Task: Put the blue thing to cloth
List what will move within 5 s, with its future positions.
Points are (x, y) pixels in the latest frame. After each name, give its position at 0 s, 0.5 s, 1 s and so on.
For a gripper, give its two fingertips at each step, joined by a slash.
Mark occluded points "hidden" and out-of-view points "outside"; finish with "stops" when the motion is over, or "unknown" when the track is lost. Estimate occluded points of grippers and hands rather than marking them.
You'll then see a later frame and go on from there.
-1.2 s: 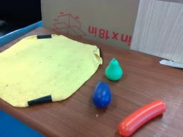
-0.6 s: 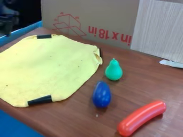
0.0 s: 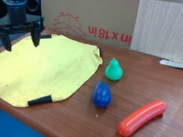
blue toy eggplant: (102, 95) (102, 95) (102, 95) (102, 95) (100, 95) (85, 83) (64, 62) (48, 43) (52, 34) (48, 31) (43, 34)
black robot gripper: (9, 51)/(36, 47) (32, 65)/(61, 59) (56, 78)/(85, 73) (76, 89)/(105, 84) (87, 99)/(112, 96) (74, 91)/(96, 88) (55, 71)/(75, 66) (41, 52)/(59, 46) (46, 43)/(61, 37) (43, 39)/(56, 33) (37, 38)/(50, 31)

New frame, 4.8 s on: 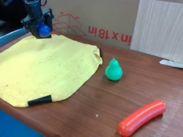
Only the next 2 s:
blue toy eggplant: (43, 30) (43, 37) (43, 38) stops
black robot gripper: (38, 38)/(51, 32) (36, 38)/(50, 31) (37, 41)/(52, 33) (25, 29)/(45, 22) (10, 21)/(35, 15)

